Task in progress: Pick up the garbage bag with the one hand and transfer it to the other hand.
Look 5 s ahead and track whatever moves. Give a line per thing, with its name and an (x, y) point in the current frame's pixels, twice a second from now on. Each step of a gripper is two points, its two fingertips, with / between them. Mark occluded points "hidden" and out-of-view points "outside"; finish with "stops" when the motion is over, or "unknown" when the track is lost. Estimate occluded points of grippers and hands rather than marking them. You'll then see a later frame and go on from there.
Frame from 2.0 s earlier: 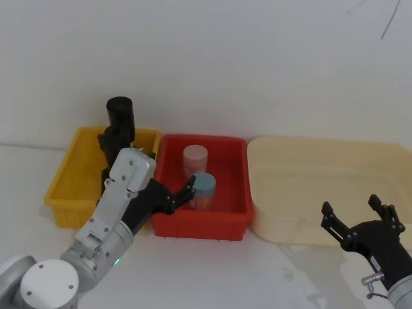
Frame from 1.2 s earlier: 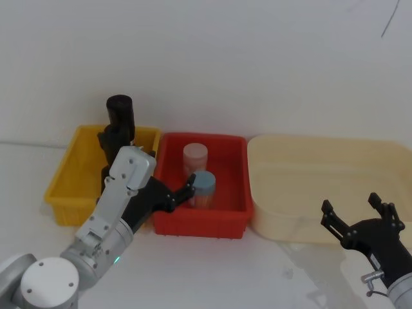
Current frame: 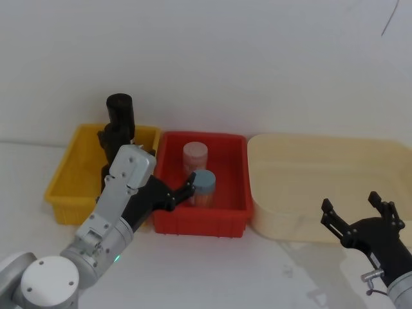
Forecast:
left gripper: (151, 153)/(192, 176) (146, 147)/(190, 171) (87, 151)/(131, 181) (68, 147)/(111, 173) (58, 143)/(99, 161) (71, 138)/(106, 160) (89, 136)/(120, 157) (101, 132)/(131, 148) (108, 128)/(137, 143) (110, 126)/(138, 141) (110, 124)/(139, 139)
right gripper: (327, 203)/(374, 197) (315, 201)/(360, 193) (269, 186)/(313, 175) (239, 183)/(282, 172) (213, 183)/(254, 172) (200, 181)/(240, 170) (194, 180)/(233, 169) (192, 181)/(231, 170) (189, 184)/(227, 173) (182, 186)/(220, 173) (180, 184)/(218, 171)

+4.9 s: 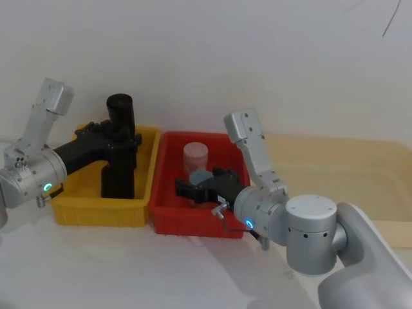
black garbage bag roll: (118, 166) (118, 166) (118, 166) (118, 166) (118, 166) (118, 166) (118, 166) (117, 166) (117, 166) (117, 166) (120, 147)
toothpick jar with blue lid: (201, 190) (201, 189) (202, 189) (199, 190) (198, 190) (198, 191) (200, 191) (202, 190) (202, 190) (202, 190) (203, 178)
left gripper: (110, 124)/(138, 139) (110, 123)/(139, 138) (110, 123)/(139, 138) (110, 123)/(139, 138) (110, 124)/(139, 139) (110, 126)/(139, 140) (114, 127)/(135, 139) (119, 128)/(131, 137) (120, 129)/(131, 137) (120, 129)/(131, 137) (124, 109)/(134, 117)
right gripper: (179, 185)/(217, 172) (185, 180)/(223, 167) (187, 185)/(223, 171) (182, 192)/(217, 177) (182, 193)/(216, 179) (185, 189)/(219, 177) (187, 187)/(216, 176) (189, 185)/(214, 176) (189, 185)/(213, 176) (189, 185)/(213, 176) (191, 169)/(215, 160)

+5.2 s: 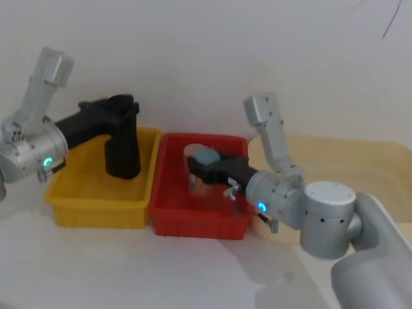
black garbage bag roll: (122, 138) (142, 108) (175, 97) (208, 95) (218, 96) (221, 97) stops
toothpick jar with blue lid: (203, 172) (237, 150) (284, 145) (316, 152) (317, 178) (313, 193) stops
left gripper: (126, 100)/(136, 108) (148, 69)/(158, 78) (183, 58)/(191, 67) (216, 57)/(224, 65) (228, 58)/(236, 66) (232, 59)/(240, 67) stops
right gripper: (191, 162)/(216, 153) (226, 137)/(251, 131) (275, 132)/(300, 129) (311, 126)/(339, 126) (321, 122)/(356, 124) (308, 123)/(346, 123) (266, 123)/(306, 118) (226, 116)/(268, 105) (212, 110)/(253, 97) (209, 106)/(250, 93) (207, 101)/(247, 89)

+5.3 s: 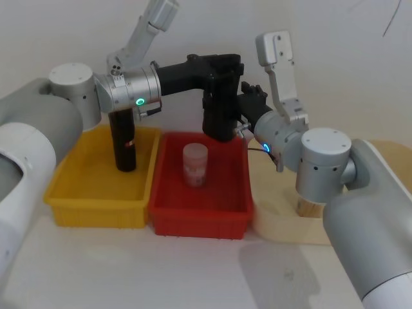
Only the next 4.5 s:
black garbage bag roll: (222, 98) (226, 96) (226, 96) (226, 97) (236, 99) (283, 90) (357, 84) (378, 170) (382, 201) (382, 211)
left gripper: (233, 61)/(241, 69) (233, 60)/(241, 68) (233, 60)/(241, 68) (232, 59)/(242, 69) (227, 55)/(246, 73) (225, 52)/(248, 72) stops
right gripper: (206, 98)/(245, 87) (212, 97)/(236, 89) (212, 97)/(236, 89) (212, 96)/(237, 88) (223, 92)/(248, 84) (270, 78)/(297, 73) (344, 68)/(371, 64) (367, 67)/(405, 63) (377, 67)/(411, 64) (380, 68)/(411, 64)

